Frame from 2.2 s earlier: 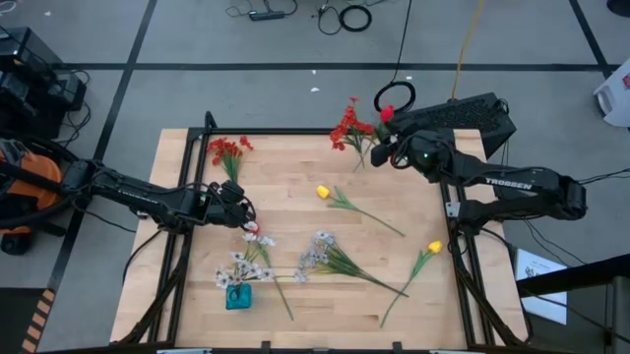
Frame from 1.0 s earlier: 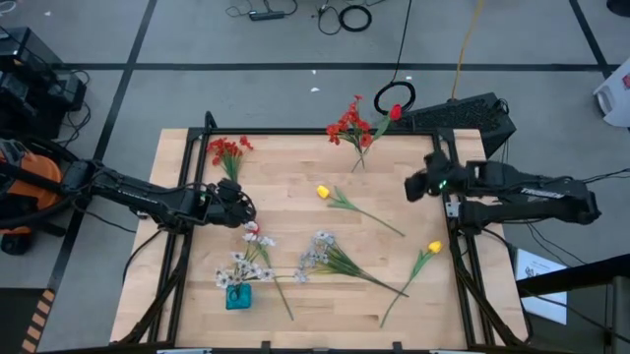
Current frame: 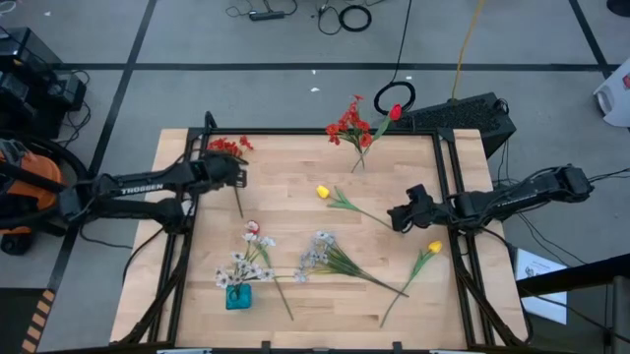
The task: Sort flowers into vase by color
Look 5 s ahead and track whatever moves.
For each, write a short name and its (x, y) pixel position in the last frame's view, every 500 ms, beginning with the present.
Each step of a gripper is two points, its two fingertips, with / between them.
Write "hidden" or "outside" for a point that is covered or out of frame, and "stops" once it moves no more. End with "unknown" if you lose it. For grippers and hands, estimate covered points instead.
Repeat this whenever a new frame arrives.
red flower bunch: (230, 165) (232, 165) (237, 163) (243, 161) (256, 159) (274, 148) (283, 148) (289, 149) (293, 155) (294, 159) (294, 161)
robot's left gripper: (223, 172)/(232, 173) (225, 173)/(233, 174) (231, 175)/(238, 175) (235, 176)/(236, 176) (250, 171)/(251, 172) (265, 165)/(265, 165) (274, 169)/(274, 169) (287, 175)/(287, 175) (291, 183)/(291, 184) stops
robot's right gripper: (387, 211)/(393, 209) (387, 211)/(393, 208) (387, 211)/(393, 209) (387, 211)/(393, 208) (387, 210)/(393, 207) (384, 207)/(390, 204) (367, 200)/(370, 195) (325, 201)/(328, 193) (303, 188)/(307, 179) (296, 187)/(303, 172) (289, 186)/(295, 172)

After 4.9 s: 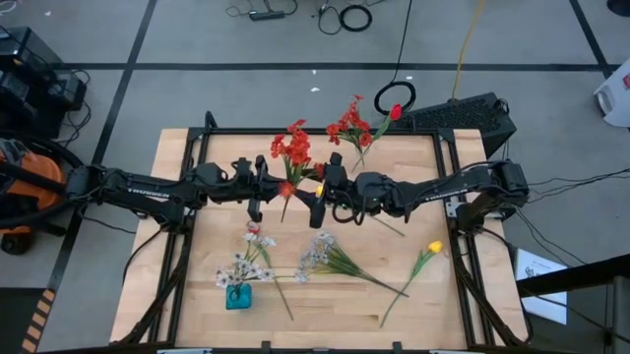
red flower bunch: (294, 160) (294, 165) (292, 168) (294, 171) (321, 169) (344, 164) (366, 159) (389, 154) (396, 130) (390, 120) (374, 121)
robot's left gripper: (292, 183)/(292, 183) (292, 184)/(292, 185) (293, 185)/(292, 189) (290, 189)/(289, 197) (275, 184)/(275, 192) (254, 184)/(255, 190) stops
robot's right gripper: (289, 187)/(295, 172) (292, 179)/(292, 178) (292, 180)/(292, 180) (299, 177)/(299, 176) (326, 177)/(326, 177) (381, 174)/(381, 174) (398, 175)/(398, 175) (386, 165)/(386, 165) (389, 137)/(389, 137) (386, 122)/(386, 122) (370, 127)/(370, 127)

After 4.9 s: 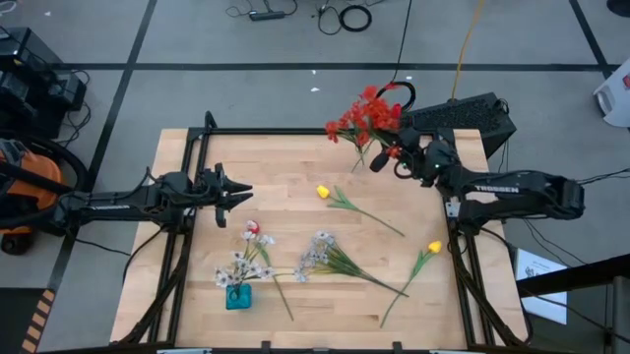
red flower bunch: (376, 120) (368, 124) (367, 130) (367, 135) stops
robot's left gripper: (252, 188)/(253, 194) (252, 188)/(253, 194) (252, 189)/(253, 195) (252, 189)/(253, 196) (252, 190)/(253, 197) (251, 188)/(252, 194) (251, 189)/(252, 195) (250, 193)/(252, 199) (251, 201)/(251, 207) stops
robot's right gripper: (373, 125)/(373, 125) (364, 133)/(366, 131) (360, 141)/(368, 135) (366, 157)/(375, 148) (378, 156)/(386, 149) (393, 169)/(396, 167) (391, 193)/(391, 193) (382, 219)/(382, 219) (364, 231)/(364, 231) (344, 246)/(345, 243) (342, 263)/(346, 250)

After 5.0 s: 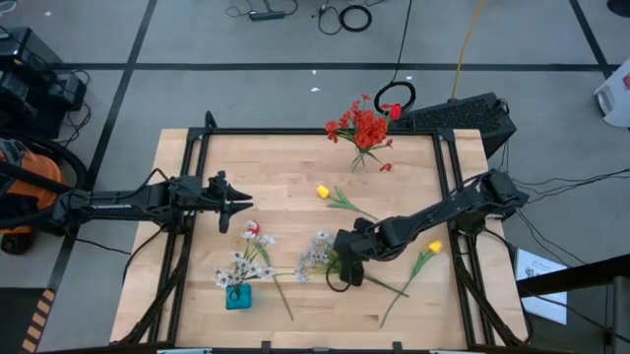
pale blue flower bunch: (337, 262) (337, 260) (335, 260) (326, 215) (314, 183) (297, 173) (282, 169) (278, 173) stops
robot's left gripper: (252, 198)/(252, 204) (252, 198)/(252, 205) (252, 199)/(253, 205) (255, 192)/(256, 198) (255, 181)/(255, 187) (257, 179)/(257, 186) (286, 176)/(286, 184) (293, 180)/(292, 188) (294, 186)/(293, 194) (293, 191)/(292, 199) (292, 186)/(291, 194)
robot's right gripper: (342, 263)/(346, 250) (346, 272)/(350, 257) (341, 256)/(342, 255) (338, 222)/(338, 222) (316, 188)/(316, 187) (300, 165)/(300, 165) (287, 173)/(287, 173) (285, 177)/(285, 177) stops

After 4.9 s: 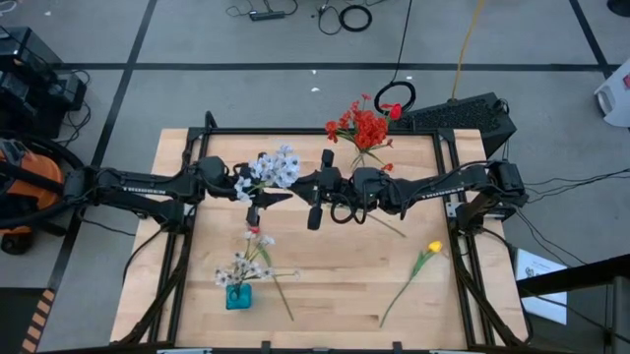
pale blue flower bunch: (274, 175) (275, 174) (275, 175) (255, 173) (235, 170) (215, 168) (206, 174) (198, 180) (201, 173) (229, 177) (201, 171)
robot's left gripper: (292, 186)/(291, 195) (292, 184)/(291, 193) (296, 185)/(295, 193) (296, 187)/(296, 188) (273, 181)/(273, 182) (234, 187)/(234, 187) (209, 207)/(208, 208) (214, 212)/(214, 213) (220, 195)/(219, 195) (249, 198)/(249, 198) (227, 197)/(227, 198)
robot's right gripper: (285, 180)/(286, 180) (285, 179)/(285, 179) (285, 180)/(285, 180) (286, 181)/(286, 180) (300, 185)/(304, 175) (328, 197)/(335, 190) (330, 207)/(337, 200) (331, 206)/(338, 199) (331, 206)/(338, 199) (327, 215)/(334, 208) (326, 219)/(333, 213)

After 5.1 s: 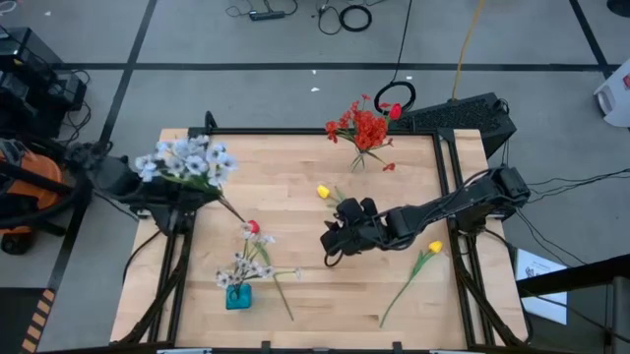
pale blue flower bunch: (192, 169) (161, 199) (126, 264) (133, 292) (171, 266) (185, 265) (195, 277) (207, 291) (219, 305) (220, 308) (220, 310)
robot's left gripper: (222, 195)/(222, 196) (197, 213)/(197, 214) (171, 288)/(170, 289) (179, 287)/(178, 288) (204, 274)/(203, 275) (209, 275)/(209, 276) (225, 293)/(225, 294) (232, 297)/(232, 299) (231, 296)/(230, 305) (222, 296)/(219, 306) (219, 246)/(221, 255)
robot's right gripper: (326, 222)/(333, 215) (328, 234)/(336, 229) (329, 243)/(336, 238) (321, 248)/(329, 243) stops

